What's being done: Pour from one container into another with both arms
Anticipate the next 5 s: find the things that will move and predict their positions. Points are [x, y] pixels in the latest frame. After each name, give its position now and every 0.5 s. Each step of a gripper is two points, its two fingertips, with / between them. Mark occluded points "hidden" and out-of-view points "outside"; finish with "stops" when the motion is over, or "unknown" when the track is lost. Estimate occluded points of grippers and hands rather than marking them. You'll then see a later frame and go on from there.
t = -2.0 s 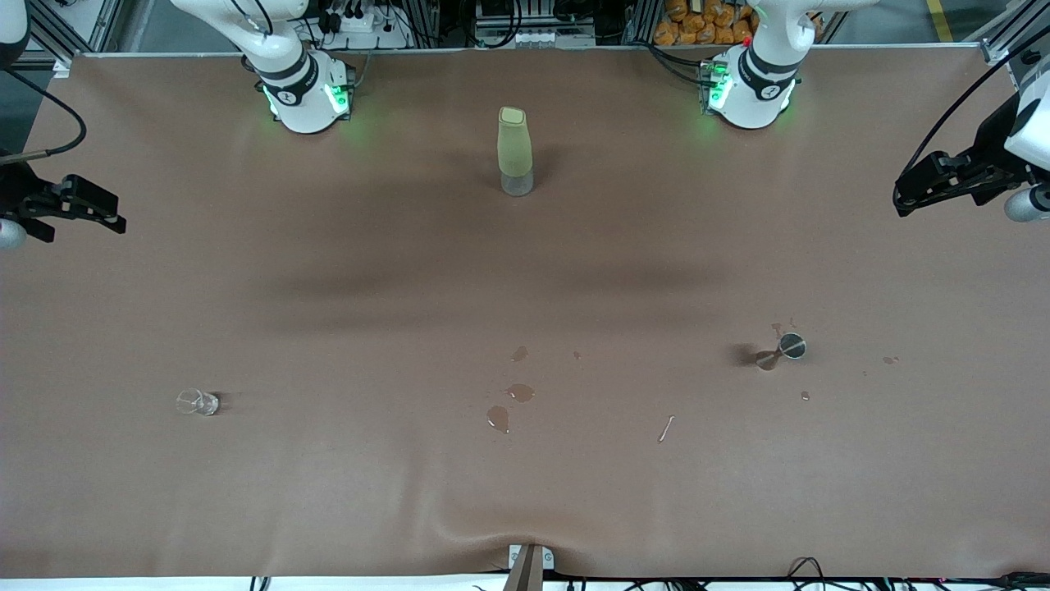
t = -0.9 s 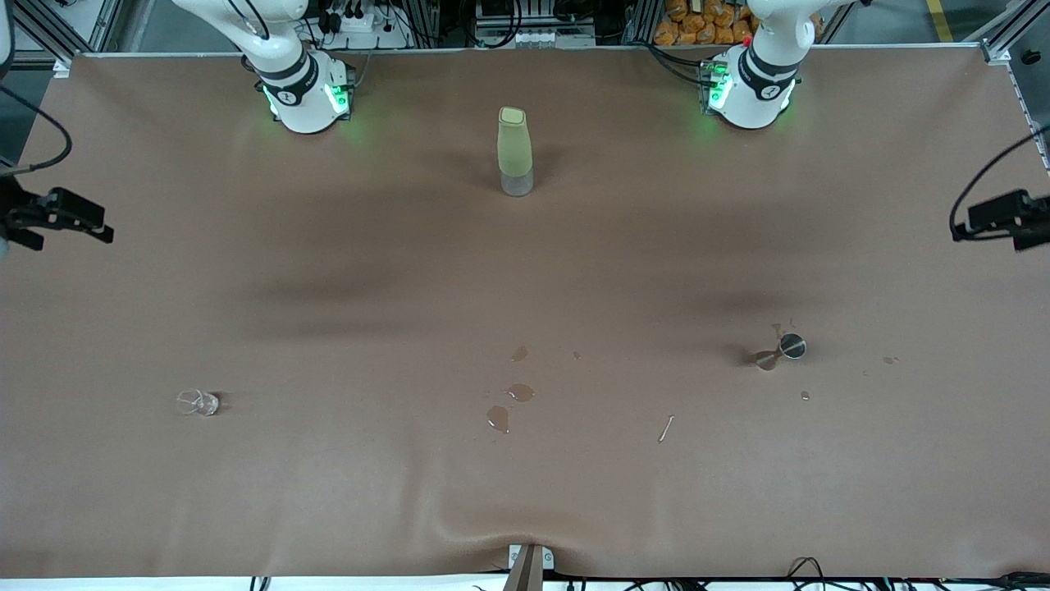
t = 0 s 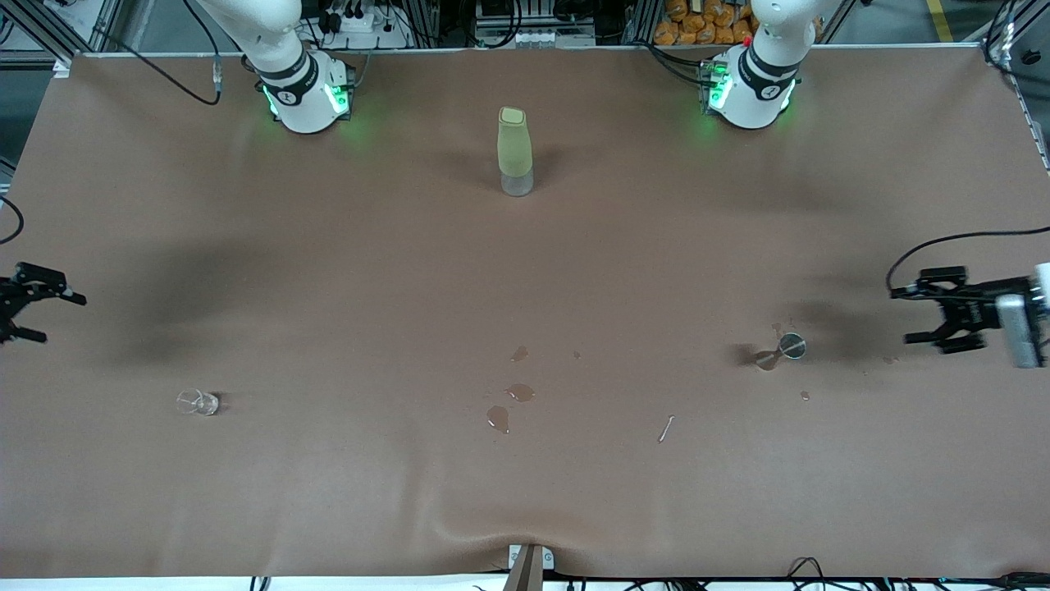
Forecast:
robot's left gripper: [893, 297]/[908, 338] [851, 297]/[855, 342] [821, 304]/[826, 346] [806, 310]/[811, 347] [789, 327]/[795, 361] [779, 334]/[786, 365] [775, 340]/[783, 369] [768, 345]/[775, 371] stops
robot's right gripper: [46, 336]/[83, 302] [78, 371]/[108, 329] [124, 386]/[151, 345] [154, 391]/[181, 352] [154, 410]/[187, 372] [180, 415]/[211, 379] [181, 420]/[213, 385] [184, 427]/[217, 392] [188, 431]/[221, 396] [199, 432]/[227, 403] [217, 423]/[221, 419]

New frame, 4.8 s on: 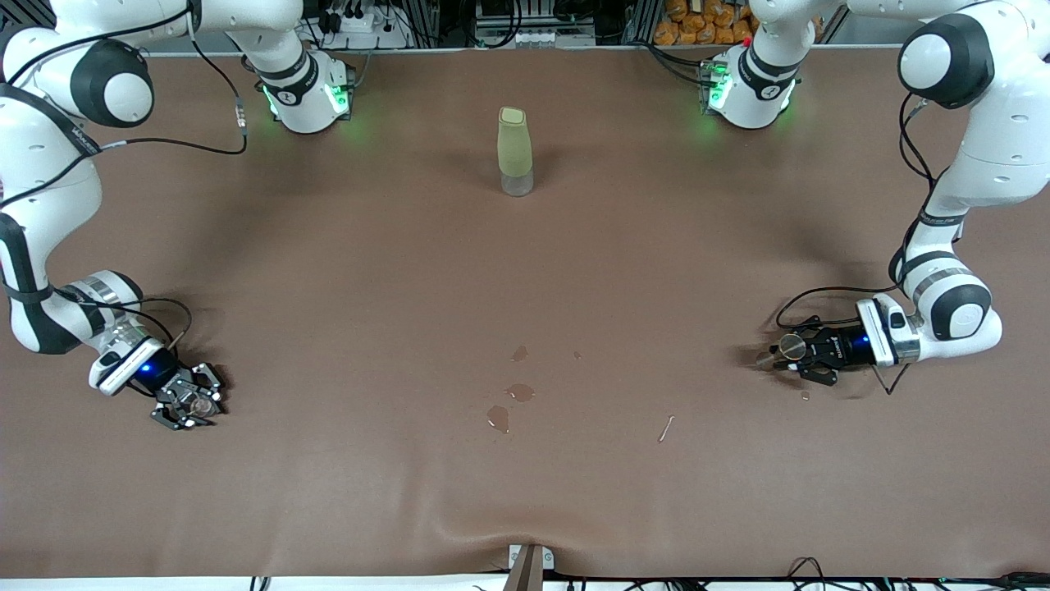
small clear glass cup: [199, 402] [200, 403] [223, 410] [242, 421] [262, 440] [329, 438] [396, 437] [433, 418] [443, 391] [452, 351] [461, 333]
steel double-cone jigger: [781, 351] [777, 353] [733, 360] [633, 378] [537, 381] [515, 383] [492, 385] stops
robot's left gripper: [771, 351]/[775, 366] [770, 354]/[773, 363] [725, 359]/[726, 368] [622, 378]/[624, 389] [530, 382]/[532, 393] [497, 390]/[500, 400] [486, 387]/[489, 397] stops
robot's right gripper: [211, 428]/[224, 414] [217, 424]/[221, 420] [244, 431]/[247, 426] [263, 439]/[267, 434] [284, 461]/[287, 455] [357, 476]/[361, 470] [433, 458]/[435, 451] [477, 428]/[479, 421] [487, 399]/[489, 392] [495, 348]/[495, 341] [505, 323]/[505, 318]

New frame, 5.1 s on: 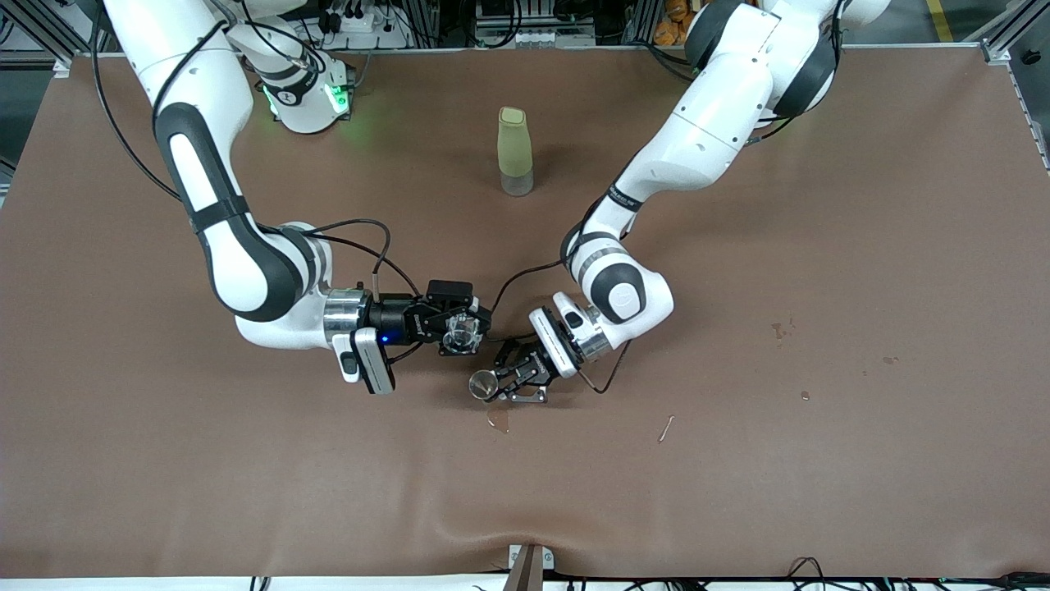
small clear glass cup: [463, 330] [463, 330] [463, 332] [463, 333] [463, 333] [463, 333] [463, 335] [461, 336] [449, 347] [435, 359] [369, 387]
steel double-cone jigger: [486, 389] [484, 389] [482, 388] [481, 387] [480, 387] [479, 386] [479, 386] [479, 386] [497, 398] [518, 413] [579, 425]
robot's left gripper: [480, 391]/[485, 400] [479, 391]/[484, 400] [476, 389]/[481, 399] [474, 388]/[479, 397] [473, 387]/[477, 397] [472, 386]/[477, 396] [472, 386]/[477, 395] [472, 386]/[477, 395] [475, 388]/[480, 398] [505, 412]/[511, 421] [571, 432]/[577, 442]
robot's right gripper: [505, 321]/[505, 316] [507, 316]/[506, 312] [506, 316]/[506, 312] [506, 315]/[505, 312] [505, 315]/[505, 313] [505, 313]/[504, 311] [504, 313]/[503, 313] [504, 313]/[503, 313] [502, 319]/[502, 319] [485, 343]/[485, 340] [416, 382]/[417, 377]

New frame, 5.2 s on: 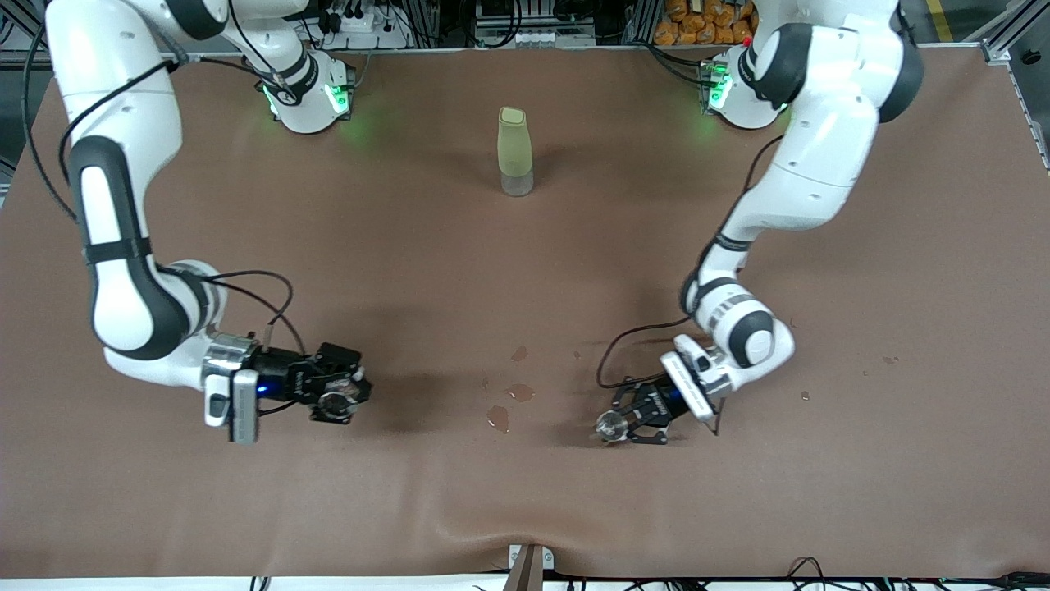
small clear glass cup: [338, 399] [258, 406] [199, 410] stops
steel double-cone jigger: [607, 430] [693, 392] [758, 355] [769, 346] [778, 337] [787, 328] stops
robot's left gripper: [597, 431]/[603, 441] [679, 390]/[682, 400] [745, 352]/[747, 362] [769, 335]/[770, 345] [773, 327]/[774, 336] [778, 324]/[779, 336] [789, 309]/[795, 350] [854, 308]/[862, 350] [905, 315]/[915, 358] [938, 304]/[966, 345] [881, 286]/[924, 308]
robot's right gripper: [382, 396]/[383, 391] [299, 416]/[301, 411] [228, 424]/[231, 418] [217, 446]/[221, 441] [232, 428]/[235, 423] [221, 435]/[237, 409] [198, 441]/[224, 401] [174, 446]/[200, 403] [152, 441]/[176, 395] [120, 418]/[150, 372] [110, 356]/[151, 315]

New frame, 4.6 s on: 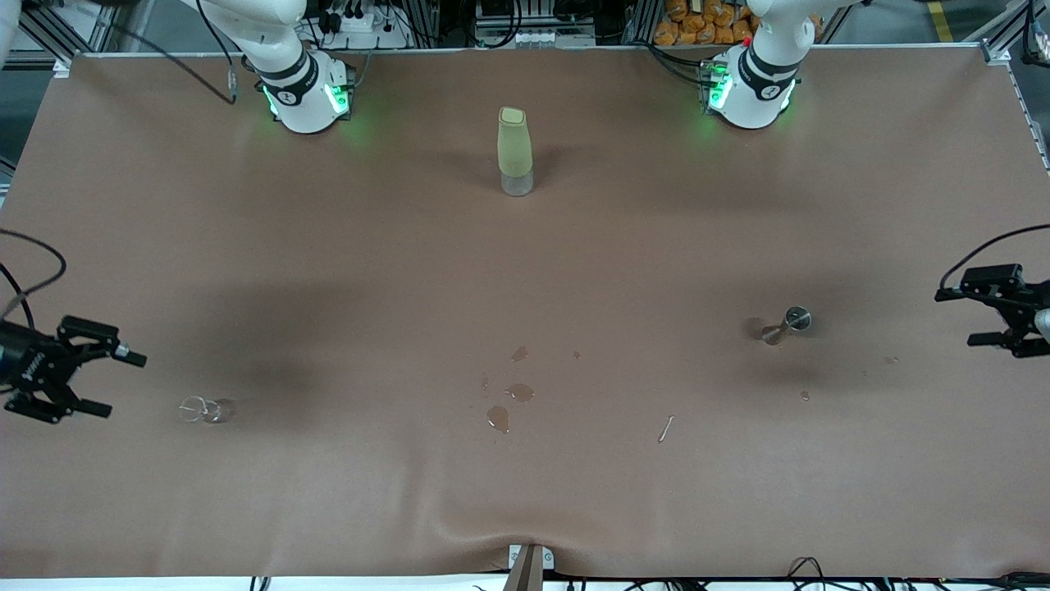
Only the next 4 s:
robot's left gripper: [935, 299]/[966, 339] [869, 287]/[915, 303] [811, 286]/[867, 284] [849, 280]/[910, 280] [873, 260]/[938, 253] [875, 247]/[939, 237] [847, 234]/[909, 224] [867, 226]/[933, 220] [883, 226]/[951, 222]
robot's right gripper: [114, 410]/[146, 364] [109, 343]/[153, 304] [87, 268]/[145, 244] [66, 219]/[131, 214] [59, 220]/[124, 217] [61, 214]/[122, 218] [59, 215]/[122, 216] [57, 214]/[121, 216] [52, 205]/[116, 207]

